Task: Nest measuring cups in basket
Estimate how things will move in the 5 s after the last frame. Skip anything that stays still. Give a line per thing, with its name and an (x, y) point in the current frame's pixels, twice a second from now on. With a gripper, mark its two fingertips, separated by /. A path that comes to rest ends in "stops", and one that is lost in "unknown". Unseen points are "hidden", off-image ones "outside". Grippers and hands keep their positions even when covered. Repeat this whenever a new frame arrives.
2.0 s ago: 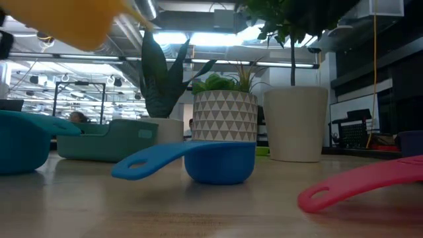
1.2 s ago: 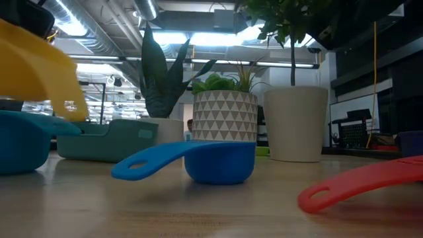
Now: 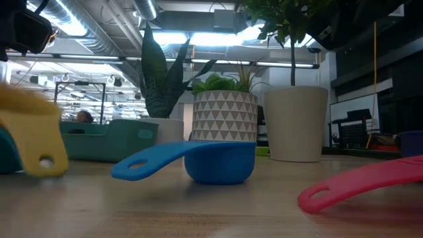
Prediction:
yellow measuring cup: (28, 124) (16, 120) stops
purple measuring cup: (412, 145) (412, 145) (412, 145) (412, 145) (412, 145) (411, 144) (403, 140) (363, 101) (313, 74) (262, 40) (202, 58)
robot's left gripper: outside/(4, 41) (1, 52)/(7, 39) (46, 51)/(49, 39) (58, 50)/(59, 39) (58, 50)/(59, 39) (58, 50)/(59, 39) (63, 51)/(63, 40) (73, 51)/(74, 41) (88, 47)/(90, 37) (109, 46)/(111, 36) (125, 48)/(128, 37)
robot's right gripper: (359, 40)/(339, 53) (358, 40)/(339, 54) (376, 60)/(359, 73) (397, 123)/(384, 128) (411, 145)/(396, 150) (412, 158)/(401, 162) (402, 158)/(401, 158) (337, 118)/(337, 118) (295, 89)/(295, 90) (254, 58)/(254, 59) (208, 74)/(209, 74)

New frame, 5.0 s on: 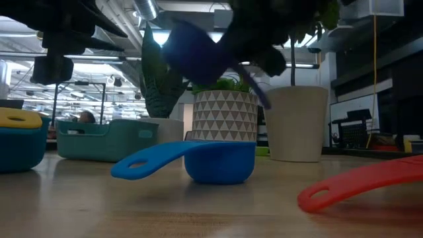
purple measuring cup: (202, 58) (181, 76) (182, 78) (183, 80) (183, 80) (185, 82) (188, 85) (193, 88) (196, 90) stops
robot's left gripper: (125, 48)/(128, 37) (129, 46)/(131, 35) (143, 59)/(146, 49) (152, 57)/(154, 46) (153, 55)/(156, 45) (154, 54)/(156, 44) (154, 55)/(157, 45) (178, 52)/(181, 42) (175, 68)/(179, 58) stops
robot's right gripper: (208, 74)/(209, 74) (193, 83)/(193, 83) (193, 85)/(194, 85) (193, 85)/(194, 85) (193, 85)/(194, 85) (194, 85)/(194, 86) (200, 92)/(200, 93) (204, 96)/(204, 97) stops

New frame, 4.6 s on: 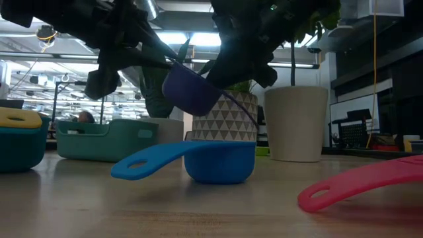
purple measuring cup: (197, 92) (197, 92) (197, 92) (198, 93) (198, 91) (195, 79) (193, 67) (159, 44) (81, 41) (48, 61) (26, 62)
robot's left gripper: (177, 67)/(179, 61) (176, 67)/(178, 60) (175, 68)/(179, 58) (174, 69)/(178, 58) (178, 66)/(178, 65) (176, 69)/(176, 69) (172, 74)/(172, 74) outside (57, 5)/(56, 4) (30, 18)/(30, 17) outside
robot's right gripper: (205, 95)/(206, 96) (205, 95)/(206, 96) (205, 95)/(206, 95) (205, 95)/(205, 95) (205, 95)/(206, 96) (202, 92)/(205, 95) (206, 71)/(209, 75) (245, 44)/(246, 49) (252, 50)/(253, 54) stops

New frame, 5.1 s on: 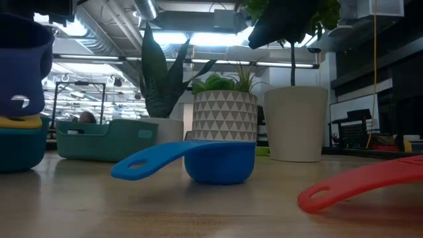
purple measuring cup: (21, 63) (18, 63) (18, 89) (30, 112) stops
robot's left gripper: outside outside outside (4, 42)/(1, 28) (50, 58)/(50, 44) (101, 66)/(104, 54) (125, 77)/(131, 72) (117, 89)/(123, 88) (109, 98)/(115, 97) (109, 116)/(115, 115) (110, 121)/(116, 120)

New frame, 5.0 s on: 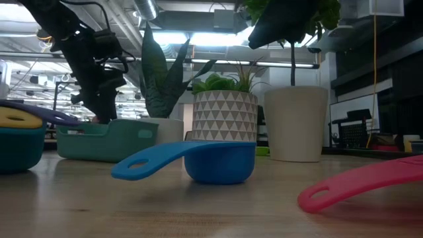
coral orange measuring cup: hidden hidden hidden hidden hidden hidden (113, 105) (113, 62) (102, 22) (93, 11) (66, 19)
robot's left gripper: (110, 121)/(116, 120) (96, 122)/(102, 123) (92, 134)/(98, 135) (94, 137)/(98, 139) (96, 138)/(97, 138) (95, 132)/(95, 132) (106, 101)/(106, 101) (107, 65)/(107, 65) (96, 35)/(96, 35) (109, 25)/(109, 25) (75, 32)/(74, 32)
robot's right gripper: (252, 50)/(252, 54) (252, 50)/(252, 54) (252, 50)/(252, 54) (252, 50)/(252, 54) (254, 52)/(255, 57) (282, 38)/(281, 42) stops

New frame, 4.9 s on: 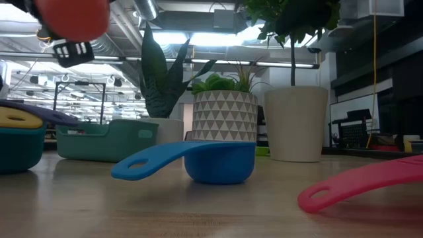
coral orange measuring cup: (73, 13) (40, 41) (26, 56) (25, 67) (24, 83) (28, 94) (32, 105) (33, 110) stops
robot's left gripper: (87, 30)/(87, 29) (41, 67)/(40, 67) (28, 79)/(27, 78) (24, 79)/(23, 78) (26, 85)/(21, 76) (26, 88)/(20, 76) (10, 67)/(1, 50) outside outside outside outside
robot's right gripper: (279, 36)/(279, 41) (279, 36)/(279, 41) (279, 36)/(279, 41) (279, 36)/(279, 41) (279, 36)/(279, 41) (279, 36)/(279, 41) (273, 34)/(273, 40) outside/(214, 6) (164, 24)/(166, 33) (142, 75)/(146, 81) (109, 97)/(114, 102)

